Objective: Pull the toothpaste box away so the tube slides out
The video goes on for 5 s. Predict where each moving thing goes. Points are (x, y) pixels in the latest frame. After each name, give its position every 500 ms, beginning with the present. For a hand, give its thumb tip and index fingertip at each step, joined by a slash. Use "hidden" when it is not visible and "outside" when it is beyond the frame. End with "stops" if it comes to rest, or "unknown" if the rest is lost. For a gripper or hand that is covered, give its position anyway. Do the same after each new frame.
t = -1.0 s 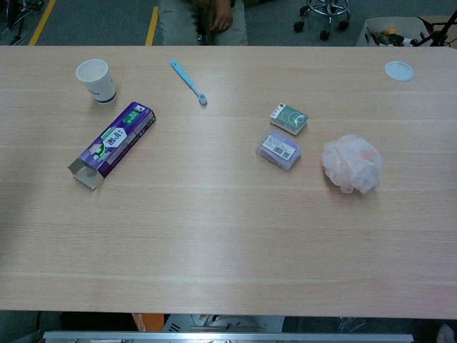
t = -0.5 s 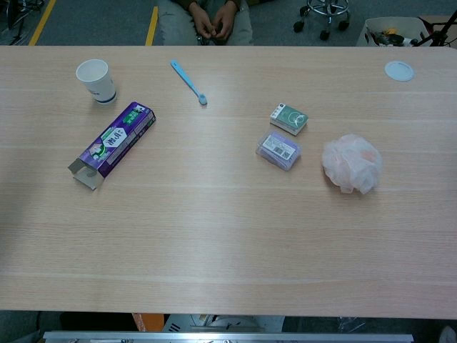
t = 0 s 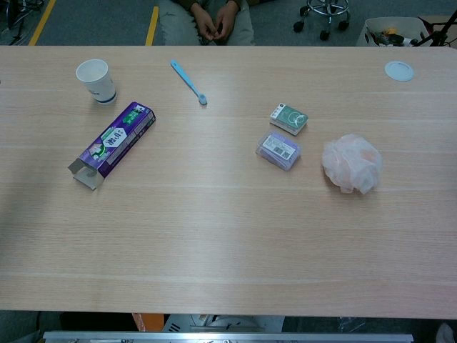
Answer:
purple toothpaste box: (114, 144) (114, 144) (114, 144) (118, 144) (135, 143) (147, 142) (149, 142) (149, 142) (148, 142) (141, 138) (122, 121)
five-fingered robot hand: outside (44, 125)/(54, 109) (72, 152)/(73, 135) (89, 167)/(86, 149) (117, 173)/(119, 150) (128, 171)/(144, 125) (100, 155)/(140, 104) (111, 149)/(150, 112) (114, 143)/(144, 119) (104, 135)/(131, 115) (84, 121)/(111, 93)

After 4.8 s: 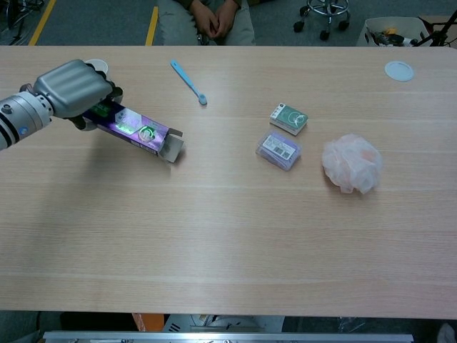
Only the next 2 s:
purple toothpaste box: (129, 128) (111, 111) (105, 104) (105, 136) (104, 161)
purple toothpaste tube: hidden (178, 156) (207, 171) stops
five-fingered robot hand: (93, 128)/(119, 102) (71, 111)/(101, 80) (66, 111)/(89, 79) (66, 136)/(87, 93) (66, 156)/(86, 104)

